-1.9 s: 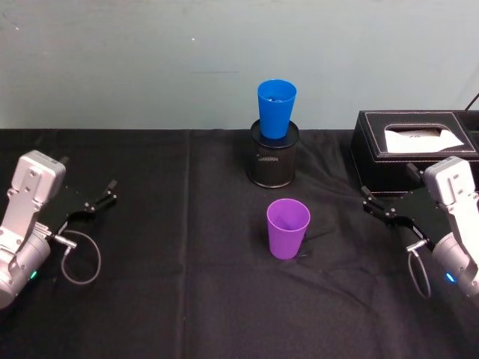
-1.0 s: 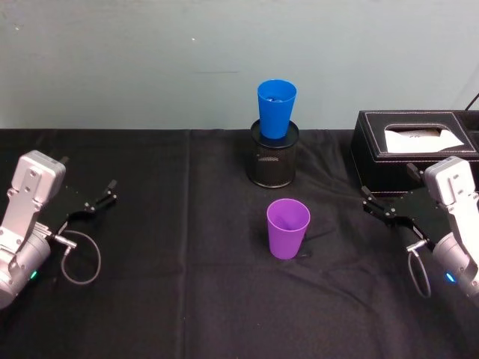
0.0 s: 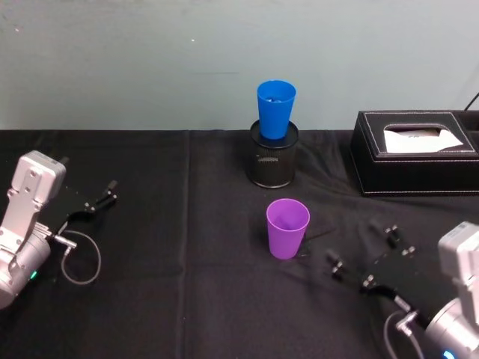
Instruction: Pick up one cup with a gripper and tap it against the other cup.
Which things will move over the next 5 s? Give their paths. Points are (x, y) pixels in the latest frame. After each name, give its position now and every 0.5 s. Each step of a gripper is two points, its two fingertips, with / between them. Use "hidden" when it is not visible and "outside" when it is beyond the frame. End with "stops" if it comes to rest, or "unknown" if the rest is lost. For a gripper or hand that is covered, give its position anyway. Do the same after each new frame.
purple plastic cup: (287, 228) (287, 228) (287, 228) (288, 228) (288, 227) (290, 211) (292, 182) (292, 174) stops
robot's right gripper: (331, 252)/(372, 223) (296, 257)/(333, 226) (274, 237)/(309, 208) (262, 228)/(296, 200) (265, 225)/(292, 202) (267, 214)/(293, 192) (269, 176)/(296, 155) (268, 168)/(295, 147) stops

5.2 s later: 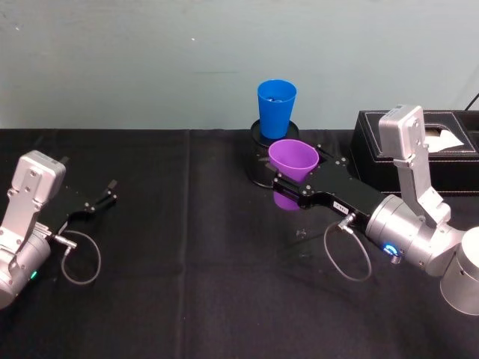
purple plastic cup: (292, 173) (292, 173) (292, 173) (291, 166) (288, 151) (285, 135) (285, 124) (286, 117) (287, 111) stops
robot's right gripper: (268, 168)/(295, 147) (268, 168)/(295, 147) (268, 168)/(295, 147) (268, 168)/(295, 147) (266, 166)/(292, 145) (264, 124)/(290, 109) (267, 117)/(293, 104) (269, 108)/(296, 95) (266, 102)/(292, 90) stops

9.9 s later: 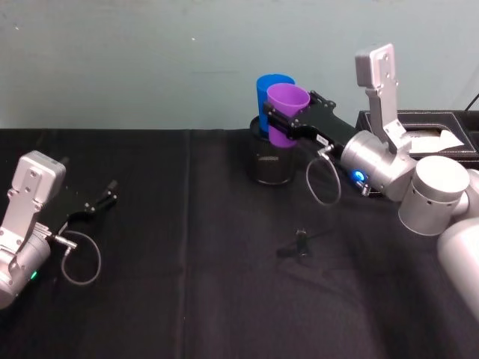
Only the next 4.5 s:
purple plastic cup: (287, 114) (290, 132) (296, 168) (300, 208) (296, 220) (292, 225) (290, 229) stops
robot's right gripper: (265, 105)/(291, 92) (268, 124)/(295, 110) (273, 161)/(300, 144) (278, 201)/(307, 184) (275, 216)/(303, 199) (271, 219)/(298, 202) (267, 221)/(300, 202) (265, 221)/(303, 198) (279, 189)/(320, 165) (336, 176)/(381, 166)

